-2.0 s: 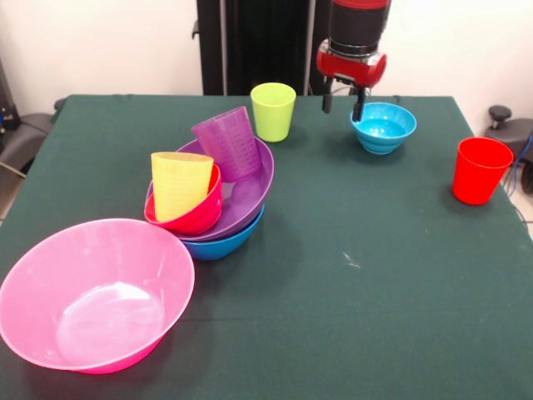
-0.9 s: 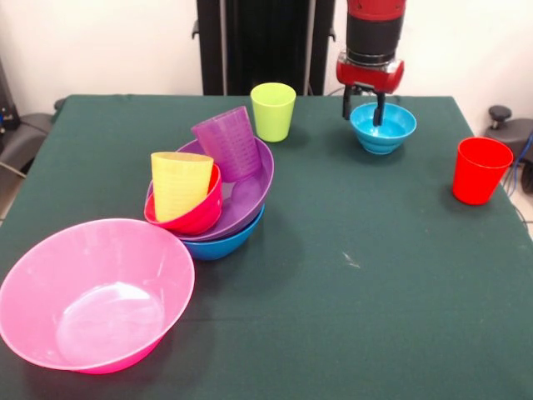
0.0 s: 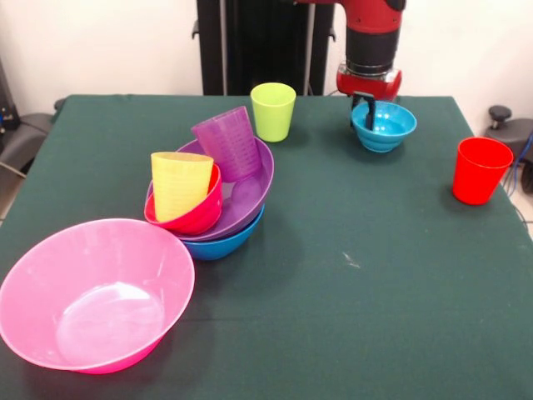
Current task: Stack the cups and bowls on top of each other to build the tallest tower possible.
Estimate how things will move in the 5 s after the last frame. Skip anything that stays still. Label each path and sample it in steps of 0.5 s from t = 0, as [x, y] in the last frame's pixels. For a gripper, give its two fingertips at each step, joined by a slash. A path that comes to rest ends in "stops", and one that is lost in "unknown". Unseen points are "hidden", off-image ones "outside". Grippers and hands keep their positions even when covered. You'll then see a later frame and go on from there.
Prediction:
small light blue bowl: [384, 126] [388, 127] [388, 127] [379, 111] [311, 48] [239, 9] [173, 21] [162, 79] [170, 128] [177, 140] [197, 140]
yellow cup: [181, 187] [181, 187] [181, 187] [181, 187] [181, 187] [181, 187] [181, 187] [181, 187] [180, 190] [181, 192] [191, 192]
gripper: [369, 131]/[356, 127] [365, 131]/[363, 131] [365, 131]/[363, 131] [354, 113]/[354, 113] [299, 39]/[299, 39] outside [147, 7]/[147, 7] [134, 75]/[134, 75] [150, 133]/[150, 133] [155, 141]/[155, 141] [167, 143]/[167, 143]

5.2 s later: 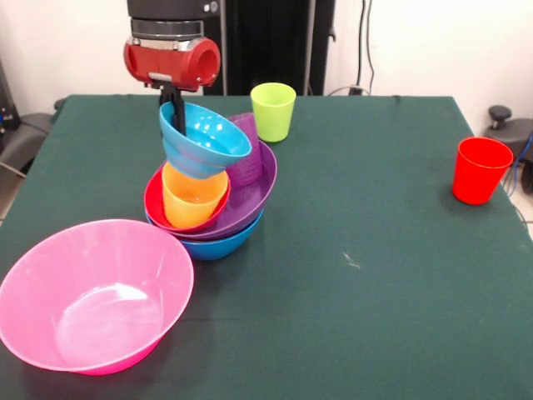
small light blue bowl: [204, 140] [227, 140] [229, 143] [230, 143] [235, 148] [236, 149] [238, 140] [228, 118] [233, 107] [239, 107] [244, 106]
yellow cup: [194, 193] [196, 192] [180, 190] [179, 190] [178, 188] [176, 181] [177, 176] [178, 177] [182, 189] [174, 191] [172, 191]
purple cup: [232, 149] [232, 149] [226, 147] [226, 147] [225, 146] [230, 152] [231, 150] [223, 150] [220, 151] stops
small red bowl: [187, 195] [186, 196] [184, 202] [184, 202] [184, 201] [180, 197] [179, 188] stops
gripper: [173, 143]/[173, 143] [199, 144]/[199, 144] [205, 147]/[205, 147] [206, 146]/[206, 146] [210, 147]/[204, 146] [226, 151]/[203, 148] [227, 145]/[204, 142] [223, 121]/[200, 118] [219, 87]/[195, 84] [222, 85]/[198, 82] [229, 88]/[205, 85]

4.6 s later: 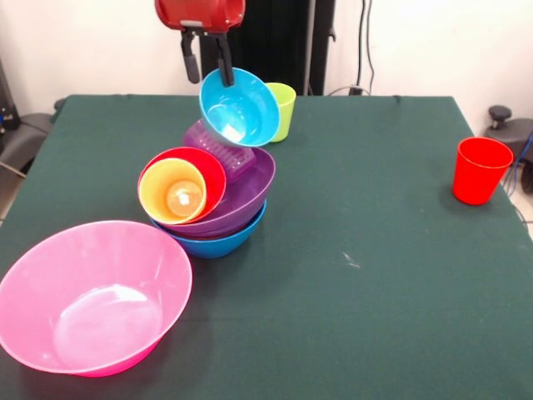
small light blue bowl: [240, 107] [245, 105] [242, 100] [234, 97] [218, 92] [205, 93] [201, 96] [184, 105] [179, 107] [184, 110] [187, 113]
yellow cup: [172, 191] [173, 191] [183, 192] [192, 191] [192, 191] [192, 191] [191, 191] [186, 191] [186, 191] [185, 189] [181, 190]
purple cup: [219, 150] [219, 148] [219, 146] [218, 146] [218, 146] [217, 147] [217, 148] [211, 150] [210, 150] [208, 153] [206, 154]
gripper: [224, 86]/[200, 82] [229, 88]/[205, 85] [234, 96]/[210, 92] [225, 95]/[201, 91] [206, 98]/[182, 92] [193, 110]/[166, 103] [173, 105]/[147, 99] [149, 99]/[149, 99] [145, 100]/[145, 100] [147, 106]/[147, 106] [149, 110]/[149, 110]

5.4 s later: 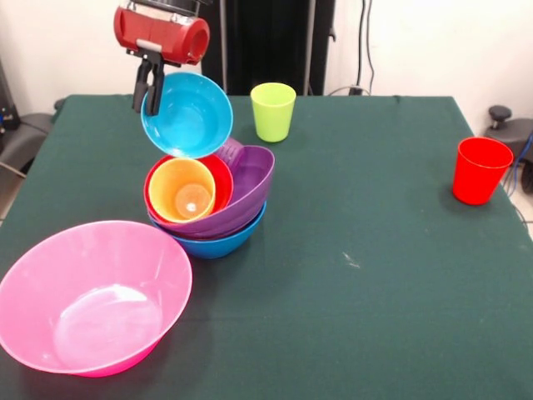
small light blue bowl: [187, 115] [190, 123] [205, 133] [213, 138] [215, 140] [220, 135] [222, 134] [226, 139] [236, 158] stops
yellow cup: [182, 191] [183, 197] [180, 200] [177, 201] [176, 202] [183, 199] [184, 197] [183, 197] [180, 201] stops
purple cup: [204, 154] [195, 158] [193, 159] [198, 161] [200, 161] [198, 159] stops
small red bowl: [188, 188] [191, 197] [191, 204] stops
gripper: [147, 113]/[147, 113] [149, 124]/[149, 124] [166, 135]/[166, 135] [172, 142]/[172, 142] [173, 144]/[173, 144] [191, 151]/[164, 142] [195, 154]/[168, 146] [194, 150]/[167, 141] [192, 118]/[164, 111] [191, 84]/[162, 79] [212, 73]/[181, 69]

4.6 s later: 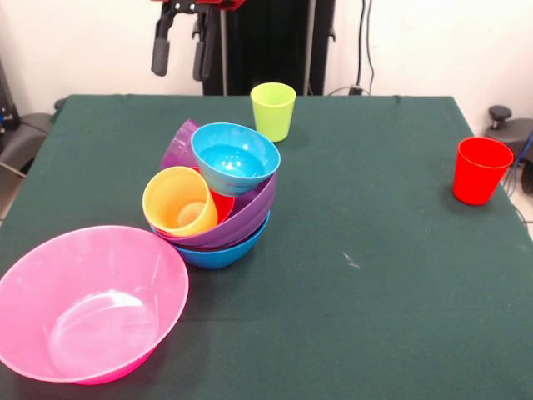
gripper: [195, 79]/[166, 74] [239, 74]/[206, 71] [328, 75]/[292, 72] [377, 80]/[341, 76] [394, 114]/[360, 107] [380, 135]/[348, 127] [381, 125]/[348, 119] [387, 98]/[353, 95] [301, 82]/[277, 78] [298, 76]/[275, 71] [333, 76]/[308, 72]

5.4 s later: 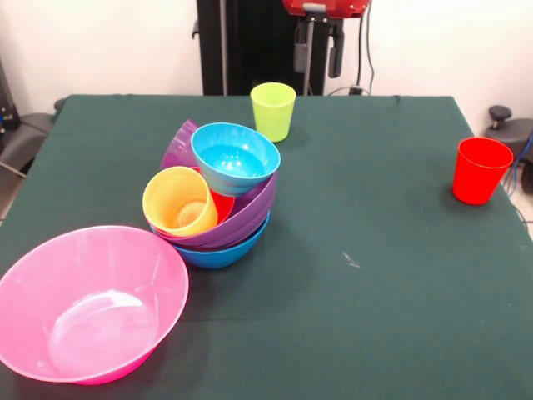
gripper: [331, 76]/[306, 72] [324, 80]/[299, 76] [328, 92]/[303, 86] [322, 94]/[298, 88] [313, 86]/[289, 81] [310, 83]/[285, 78] [308, 88]/[284, 82] [306, 94]/[283, 88] [296, 95]/[273, 89] [286, 91]/[264, 85] [292, 98]/[271, 92]

